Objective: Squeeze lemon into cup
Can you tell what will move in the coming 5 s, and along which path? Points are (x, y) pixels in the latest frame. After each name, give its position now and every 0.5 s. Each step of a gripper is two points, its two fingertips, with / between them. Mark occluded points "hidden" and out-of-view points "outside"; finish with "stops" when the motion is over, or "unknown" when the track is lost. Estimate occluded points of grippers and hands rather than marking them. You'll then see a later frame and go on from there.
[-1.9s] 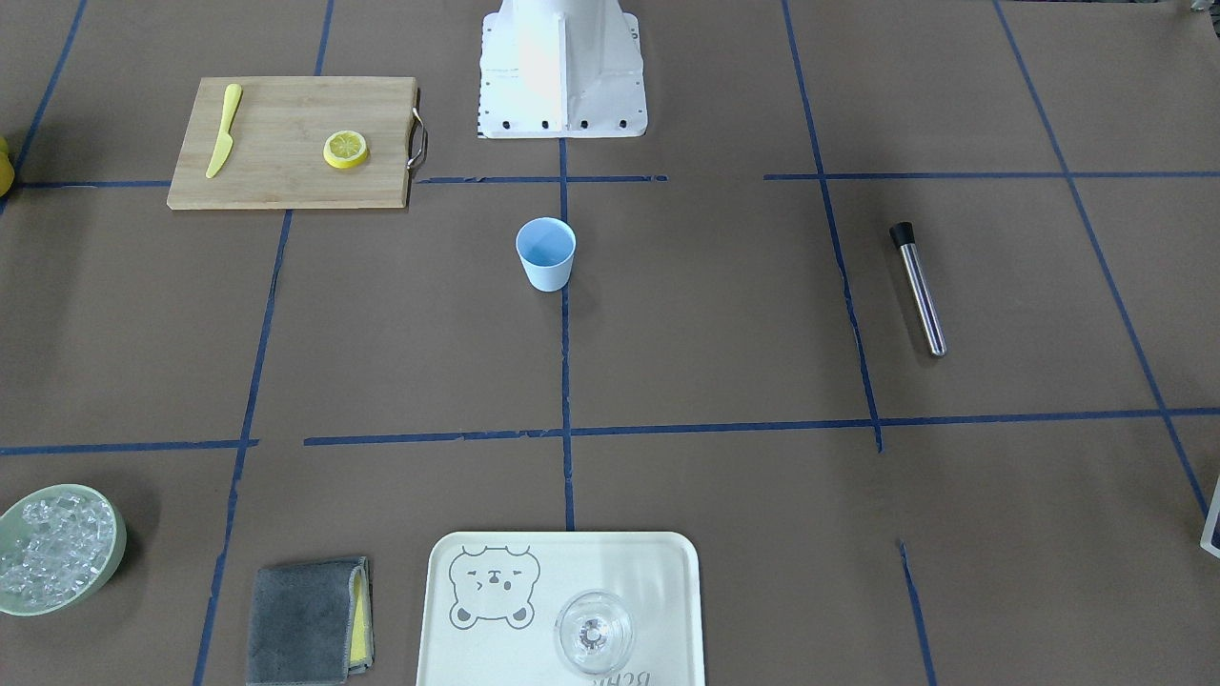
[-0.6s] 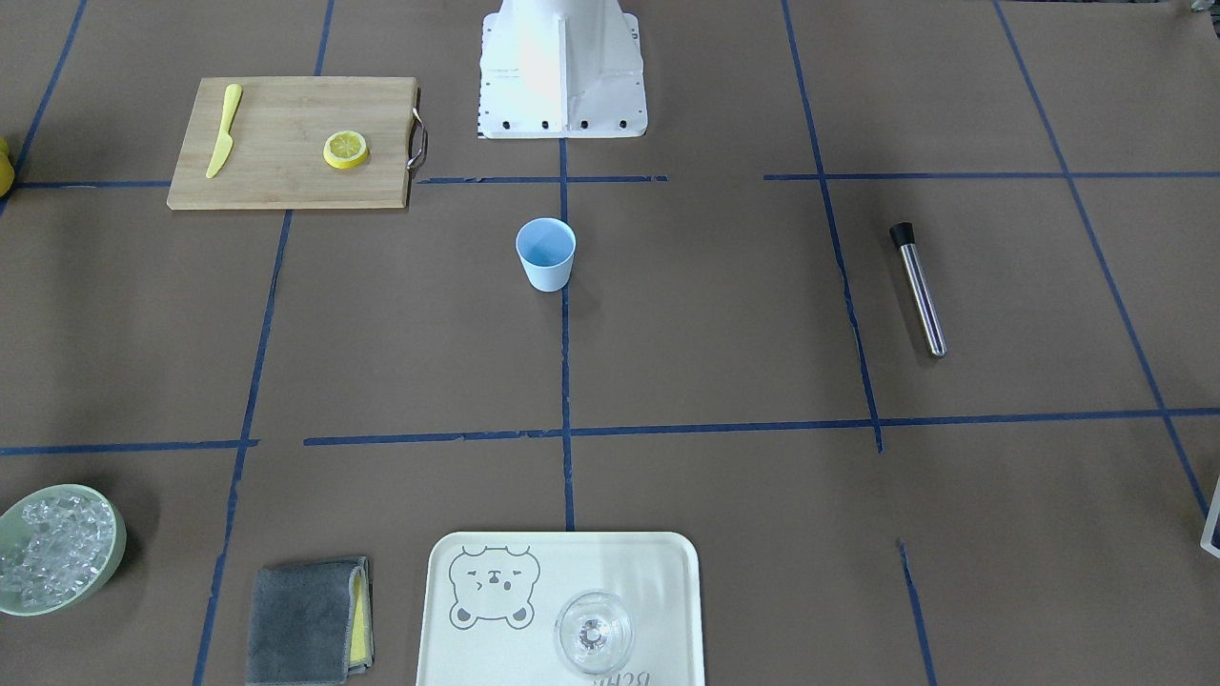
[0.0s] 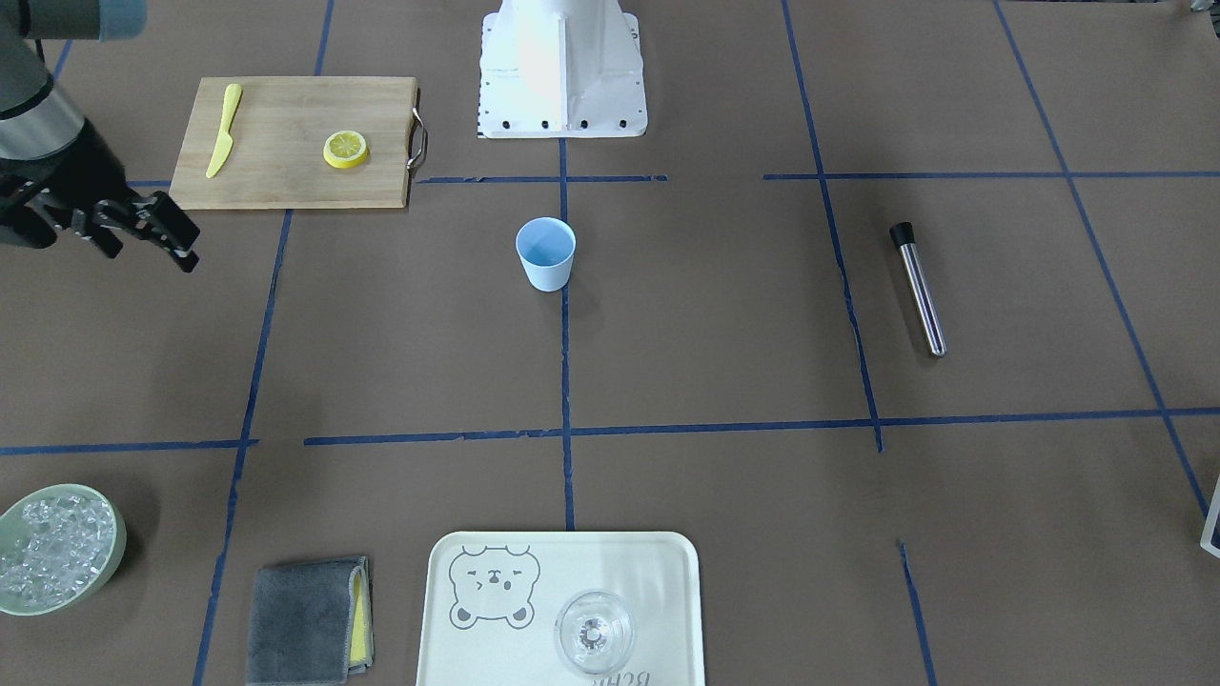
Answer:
robot's right gripper: (187, 266)/(116, 254) (325, 195)/(261, 184) (363, 153)/(303, 146) (365, 144)/(306, 138) (368, 146)/(310, 140) (381, 150)/(324, 144) (376, 153)/(319, 147) (371, 155)/(323, 149) (364, 155)/(326, 150) (357, 146)/(327, 142) (351, 137)/(322, 134)

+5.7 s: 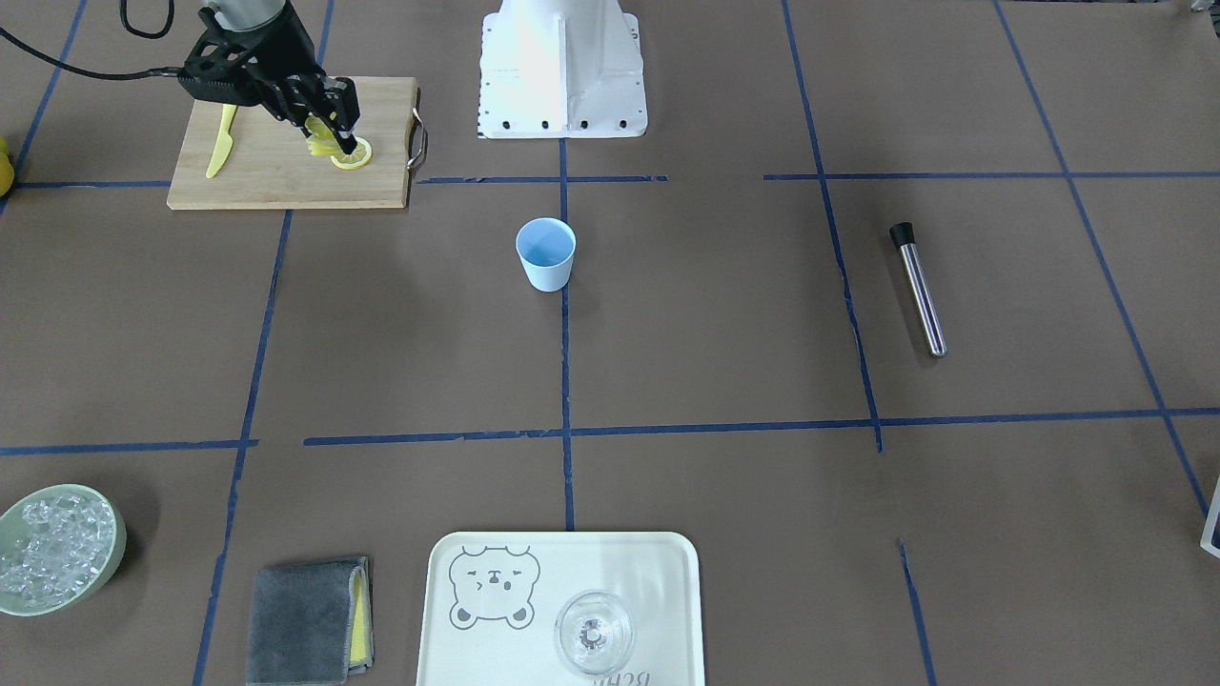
yellow lemon piece: (324, 137) (433, 169) (513, 209) (544, 237) (546, 249) stops
robot's left gripper: outside outside outside outside outside outside outside (1197, 270)/(1126, 264) (1141, 237)/(1066, 240) (1038, 280)/(969, 276) (999, 295)/(935, 289)
robot's right gripper: (352, 150)/(324, 146) (452, 176)/(420, 169) (548, 230)/(516, 221) (560, 237)/(532, 230) (562, 234)/(529, 225) (578, 229)/(513, 214) (519, 248)/(451, 232) (346, 296)/(265, 287) (162, 316)/(72, 315) outside outside

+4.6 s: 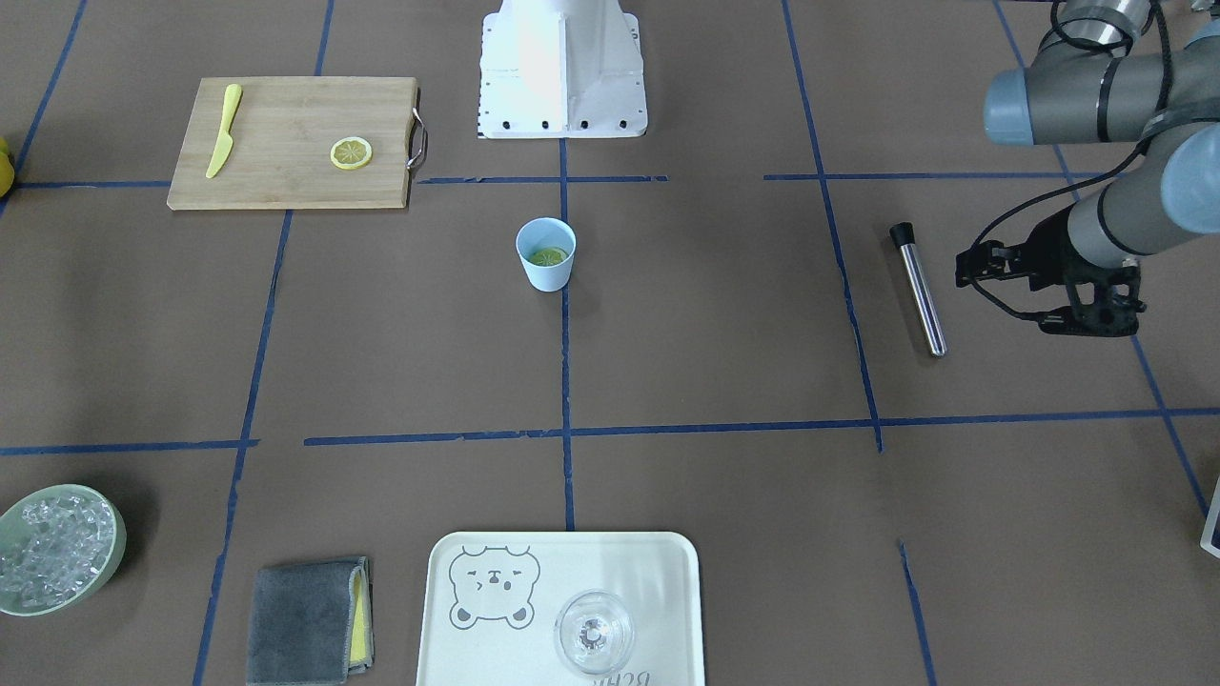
robot's left gripper: (1028, 283)/(960, 279) (996, 296)/(933, 290) (970, 299)/(908, 292) (970, 303)/(909, 297) (968, 305)/(908, 301) (965, 305)/(905, 302) (962, 305)/(901, 302) (963, 306)/(902, 302) (964, 305)/(903, 306) (950, 307)/(889, 310) (961, 311)/(899, 314)

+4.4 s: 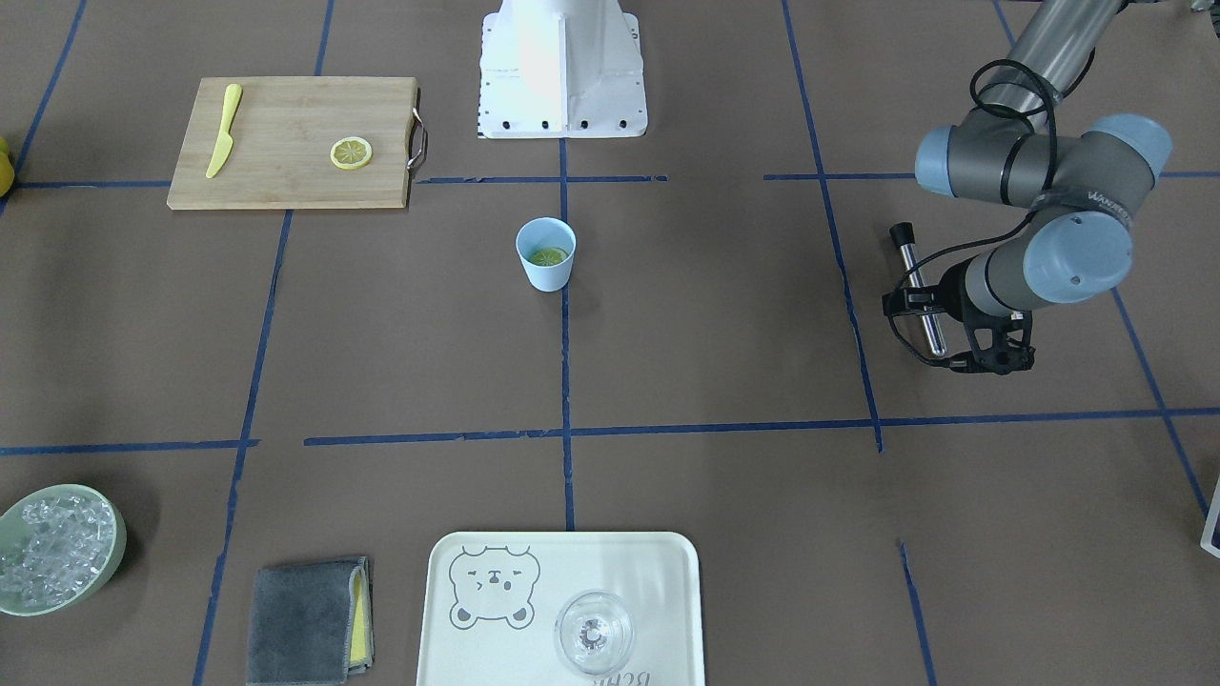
steel muddler with black tip: (919, 290) (919, 290) (919, 290) (919, 289) (920, 289) (922, 288) (925, 287) (905, 285) (842, 282) (779, 278) (712, 268)
robot's left gripper: (951, 307)/(890, 310) (958, 310)/(896, 313) (967, 315)/(905, 316) (970, 314)/(907, 314) (968, 309)/(907, 308) (956, 309)/(914, 309) (948, 310)/(918, 310) (937, 308)/(919, 307) (889, 292)/(868, 287) (830, 300)/(805, 290) (714, 275)/(689, 261)

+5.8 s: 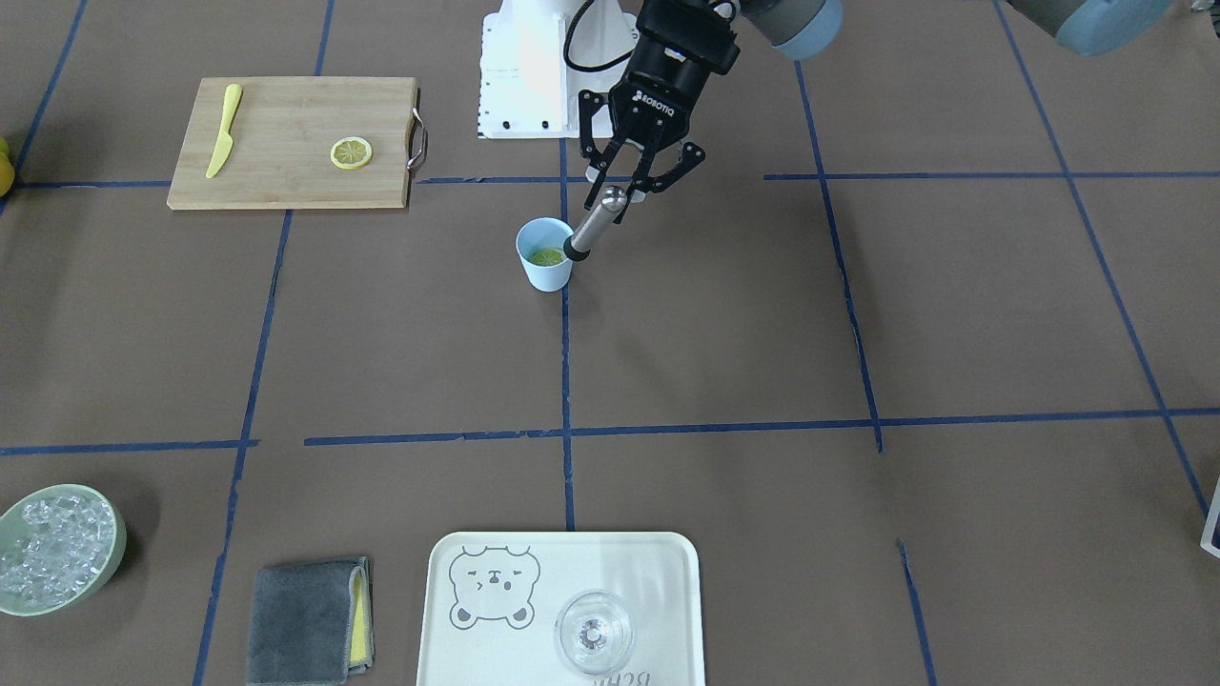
steel muddler with black tip: (595, 225) (557, 216) (548, 219) (550, 235) (551, 241) (551, 233) (656, 258) (796, 294) (880, 310) (913, 308) (945, 307)
robot's left gripper: (613, 226)/(590, 215) (571, 221)/(549, 210) (562, 218)/(540, 208) (563, 239)/(542, 229) (562, 250)/(542, 241) (560, 230)/(539, 218) (623, 276)/(600, 263) (783, 328)/(760, 317) (930, 318)/(908, 314) (980, 303)/(958, 303) (960, 329)/(940, 328)

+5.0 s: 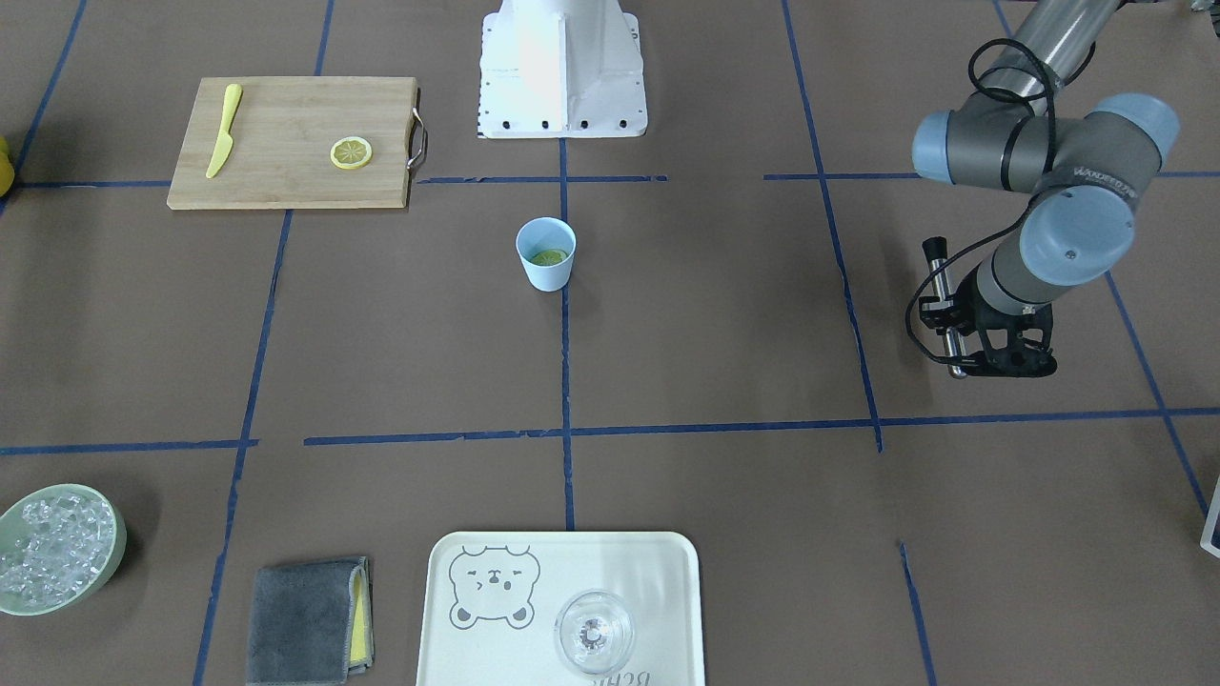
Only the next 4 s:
robot's left gripper: (961, 328)/(941, 328) (963, 332)/(935, 331) (1005, 329)/(936, 327) (1171, 342)/(1087, 332) outside outside outside stops

